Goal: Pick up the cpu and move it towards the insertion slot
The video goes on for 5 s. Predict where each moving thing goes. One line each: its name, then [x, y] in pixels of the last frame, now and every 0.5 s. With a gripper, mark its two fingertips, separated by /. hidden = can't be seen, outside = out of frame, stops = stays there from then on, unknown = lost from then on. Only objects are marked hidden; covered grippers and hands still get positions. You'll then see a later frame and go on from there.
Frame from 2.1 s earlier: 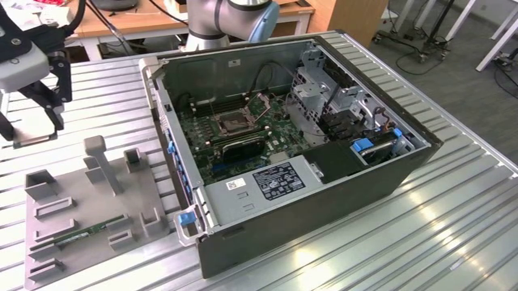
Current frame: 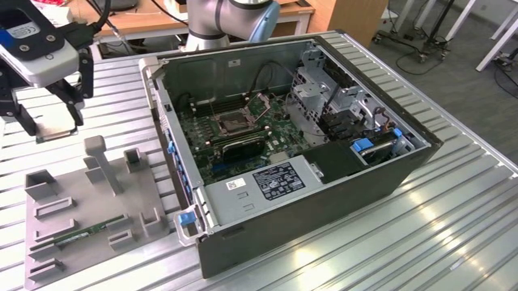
square silver CPU chip: [55, 126] [58, 125] [61, 124] [64, 124] [66, 123] [68, 123] [68, 123] [69, 123] [73, 122] [78, 121] [83, 120]
black two-finger gripper: [34, 135]/[79, 124] [37, 134]/[82, 124] [40, 133]/[85, 124] [43, 133]/[88, 123] [45, 132]/[90, 122] [47, 132]/[91, 122] [47, 132]/[91, 122] [48, 132]/[93, 122] [52, 131]/[96, 121] [57, 130]/[100, 120] [63, 129]/[105, 120]

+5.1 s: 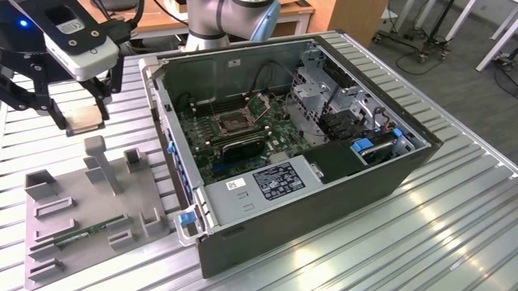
square silver CPU chip: [84, 120] [89, 119] [94, 118] [100, 117] [106, 116] [112, 114] [119, 113] [124, 112] [129, 110] [136, 109] [146, 107]
black two-finger gripper: [64, 129]/[106, 120] [69, 127]/[111, 118] [74, 127]/[116, 118] [80, 125]/[121, 116] [86, 124]/[127, 115] [93, 122]/[133, 114] [99, 121]/[139, 113] [105, 120]/[143, 111] [111, 118]/[149, 110] [118, 116]/[155, 108] [129, 114]/[165, 106]

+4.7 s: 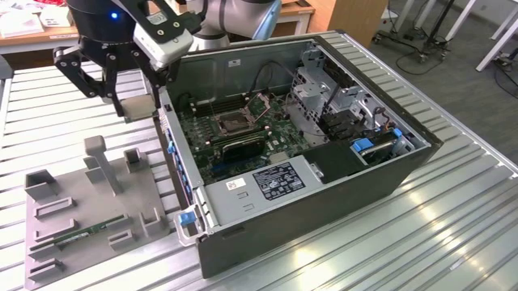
square silver CPU chip: [139, 108] [149, 106] [157, 104] [168, 102] [176, 100] [185, 99] [188, 98] [191, 98] [194, 97] stops
black two-finger gripper: [121, 116]/[158, 107] [132, 113]/[168, 105] [140, 112]/[176, 103] [151, 109]/[186, 101] [160, 108]/[194, 100] [168, 106]/[202, 98] [172, 105]/[206, 97] [175, 105]/[209, 97] [178, 104]/[212, 96] stops

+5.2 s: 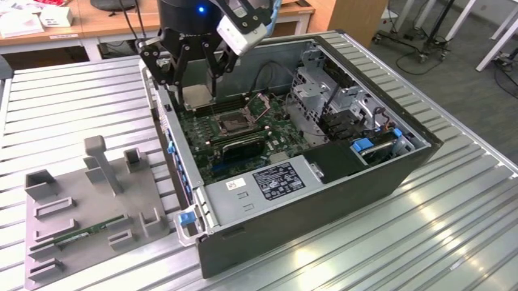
square silver CPU chip: [197, 97] [203, 96] [209, 94] [216, 93] [222, 92] [224, 91] [225, 91] [227, 91] stops
black two-finger gripper: [181, 103]/[215, 96] [188, 102]/[220, 95] [194, 101]/[226, 94] [200, 100]/[232, 93] [207, 99]/[238, 92] [209, 98]/[240, 91] [210, 98]/[241, 91] [211, 98]/[242, 91] stops

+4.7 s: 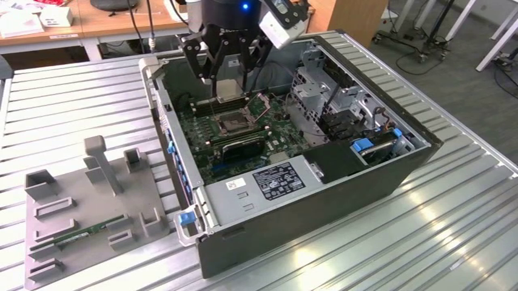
square silver CPU chip: [229, 91] [230, 90] [231, 90] [232, 90] [233, 89] [239, 88] [245, 87] [250, 86] stops
black two-finger gripper: [214, 97]/[244, 91] [215, 97]/[245, 90] [216, 97]/[246, 90] [217, 96]/[247, 90] [219, 96]/[249, 89] [225, 95]/[254, 88] [231, 93]/[259, 87] [236, 92]/[264, 86] stops

